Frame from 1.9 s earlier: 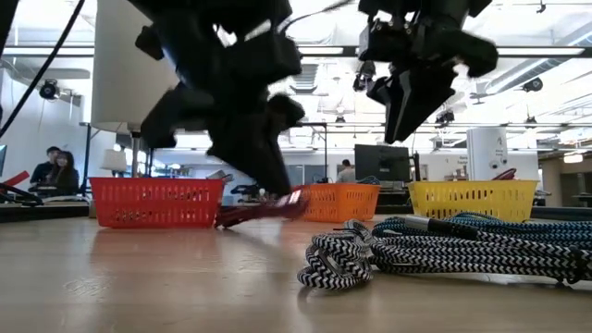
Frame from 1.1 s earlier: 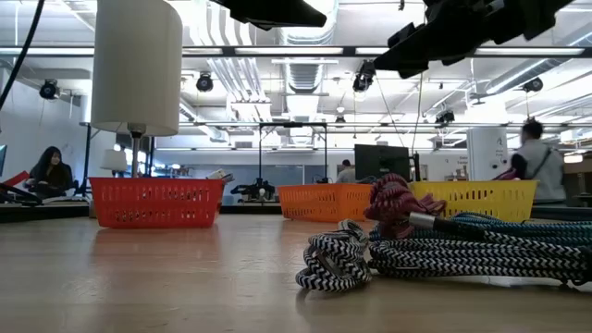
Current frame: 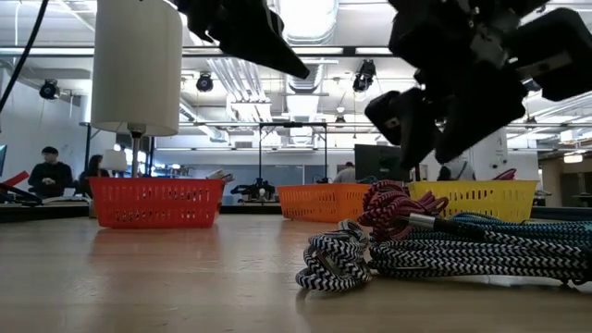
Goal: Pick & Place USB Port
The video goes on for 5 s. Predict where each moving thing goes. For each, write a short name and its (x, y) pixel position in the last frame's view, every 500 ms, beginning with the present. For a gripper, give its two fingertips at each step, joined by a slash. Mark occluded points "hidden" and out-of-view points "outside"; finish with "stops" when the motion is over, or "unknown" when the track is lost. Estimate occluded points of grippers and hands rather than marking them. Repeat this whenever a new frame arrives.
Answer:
red braided cable: (400, 209) (411, 199) (422, 190) (437, 180) (460, 168) (467, 171) (475, 181) stops
black-and-white braided cable: (336, 256) (321, 251) (307, 246) (298, 243) stops
robot's left gripper: (304, 72)/(301, 72) (301, 76)/(298, 75) (299, 78)/(297, 77) (299, 78)/(296, 78) (299, 78)/(296, 78) (299, 78)/(297, 78) (299, 78)/(297, 78) (299, 78)/(297, 78) (299, 78)/(297, 78) (299, 76)/(293, 75) (314, 119)/(284, 136)
robot's right gripper: (435, 162)/(406, 168) (443, 210)/(415, 212) (447, 206)/(446, 206) (467, 135)/(467, 135) (486, 134)/(486, 134) (485, 158)/(485, 158) (478, 165)/(472, 163) (468, 148)/(461, 147) (453, 127)/(447, 130) (440, 110)/(430, 117) (427, 102)/(418, 110)

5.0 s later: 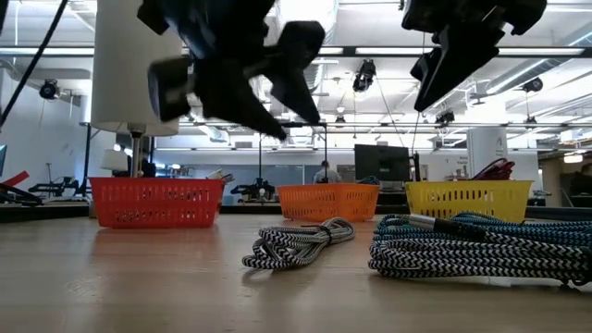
black-and-white braided cable: (298, 243) (298, 243) (285, 244) (285, 184) (211, 107) (200, 134) (184, 168) (186, 176) (189, 183) stops
robot's left gripper: (314, 119)/(284, 136) (334, 200)/(288, 225) (306, 264)/(271, 273) (269, 192)/(265, 193) (217, 110)/(216, 111) (202, 133)/(202, 133) (177, 169)/(179, 170) (191, 150)/(195, 151) (208, 125)/(213, 123) stops
robot's right gripper: (427, 102)/(418, 110) (419, 97)/(412, 105) (403, 85)/(399, 94) (419, 121)/(417, 127) (403, 118)/(401, 122) (391, 110)/(389, 114) (349, 101)/(346, 108) (383, 120)/(371, 131) (478, 189)/(444, 202) (517, 233)/(482, 245) (521, 273)/(494, 276)

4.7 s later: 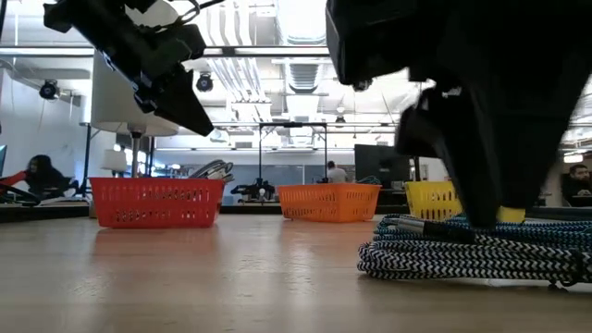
black-and-white braided cable: (483, 258) (477, 252) (449, 115) (352, 44) (291, 44) (272, 49) (270, 43) (269, 48) (242, 70) (193, 114) (171, 159)
robot's left gripper: (207, 128)/(211, 125) (208, 127)/(211, 126) (208, 127)/(211, 126) (232, 88)/(230, 78) (237, 46)/(230, 31) (256, 56)/(249, 37) (271, 55)/(266, 38) (280, 53)/(280, 52) (263, 76)/(262, 75) (192, 133)/(192, 133) (159, 181)/(159, 181)
robot's right gripper: (520, 205)/(490, 222) (479, 271)/(468, 273) (395, 119)/(395, 120) outside (273, 9)/(273, 10) (256, 18)/(256, 18) (253, 7)/(253, 9) (253, 10)/(253, 13) (262, 6)/(262, 22) (297, 54)/(297, 73) (370, 111)/(364, 129)

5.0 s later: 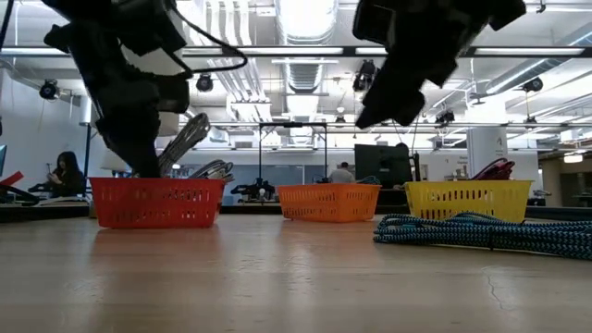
black-and-white braided cable: (170, 157) (184, 180) stops
blue braided cable: (485, 236) (485, 236) (485, 236) (485, 236) (486, 237) (483, 235) (418, 205) (352, 128) (329, 157) (334, 180) (331, 184)
robot's left gripper: (160, 179)/(160, 179) (161, 177)/(162, 175) (198, 108)/(200, 100) (198, 120)/(199, 113) (201, 117)/(202, 108) (201, 117)/(202, 108) (215, 101)/(216, 91) (219, 96)/(220, 87) (217, 103)/(218, 95) (212, 113)/(213, 105) (211, 114)/(212, 106)
robot's right gripper: (364, 107)/(358, 125) (428, 149)/(421, 164) (443, 182)/(436, 192) (446, 222)/(441, 227) (445, 218)/(441, 224) (454, 250)/(450, 253) (375, 196)/(375, 197) (327, 119)/(327, 120) (313, 161)/(313, 161) (320, 186)/(320, 186) (308, 171)/(309, 169)

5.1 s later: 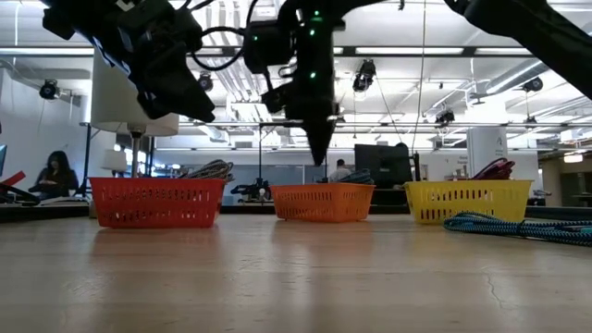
blue braided cable: (522, 228) (522, 228) (522, 228) (522, 228) (517, 219) (431, 155) (330, 112) (323, 148) (332, 168) (325, 175) (323, 178)
robot's right gripper: (318, 163)/(320, 162) (360, 125)/(361, 124) (484, 165)/(484, 167) (498, 225)/(504, 226) (494, 232)/(498, 232) (386, 138)/(386, 139) (307, 92)/(307, 92) (305, 143)/(305, 143) (323, 169)/(323, 169) (311, 179)/(310, 178) (317, 174)/(317, 172)

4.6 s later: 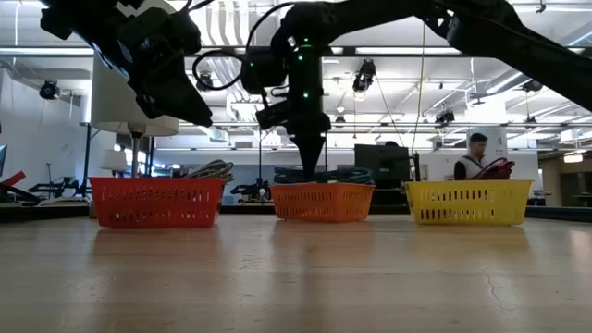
red braided cable: hidden hidden hidden hidden hidden hidden hidden hidden hidden (557, 155) (503, 137)
robot's left gripper: (209, 119)/(209, 113) (209, 119)/(209, 113) (209, 119)/(209, 113) (208, 119)/(209, 113) (211, 120)/(212, 113) (236, 83)/(236, 76) (250, 48)/(249, 42) (251, 45)/(251, 39) (252, 42)/(252, 36) (252, 44)/(251, 38) (251, 47)/(250, 41)
robot's right gripper: (309, 177)/(309, 176) (327, 170)/(328, 169) (328, 120)/(330, 121) (403, 109)/(404, 110) (518, 133)/(527, 136) outside outside outside outside (561, 137)/(561, 137) (432, 86)/(432, 86)

